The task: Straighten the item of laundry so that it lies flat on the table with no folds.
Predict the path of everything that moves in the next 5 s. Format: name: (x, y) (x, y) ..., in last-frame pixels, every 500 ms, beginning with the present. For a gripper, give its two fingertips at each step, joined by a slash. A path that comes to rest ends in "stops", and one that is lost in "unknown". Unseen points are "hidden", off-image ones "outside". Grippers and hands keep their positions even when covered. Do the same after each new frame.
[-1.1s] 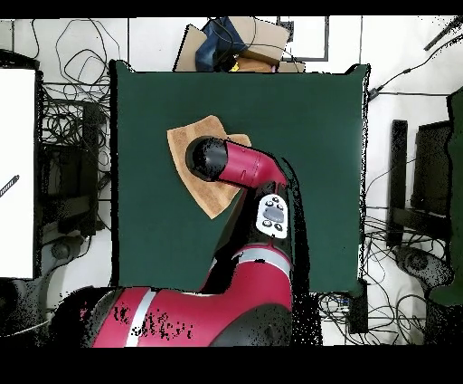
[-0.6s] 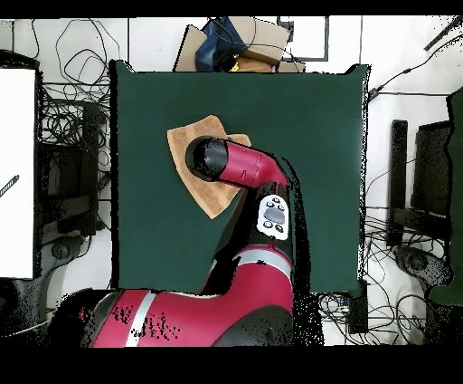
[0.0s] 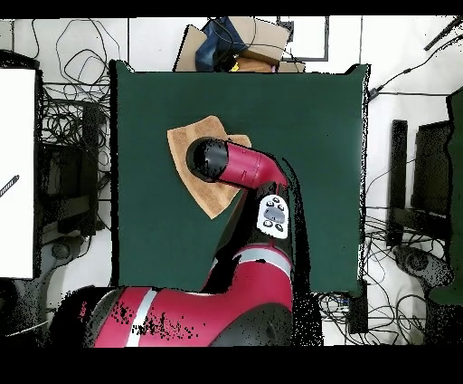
robot gripper: (210, 166)/(221, 166) (212, 167)/(219, 167) (213, 167)/(218, 167) (213, 168)/(218, 168) (211, 169)/(219, 169) (208, 172)/(219, 172) (207, 173)/(219, 173) (208, 175)/(219, 175) (209, 176)/(221, 176) (211, 176)/(223, 176) (213, 175)/(222, 175)

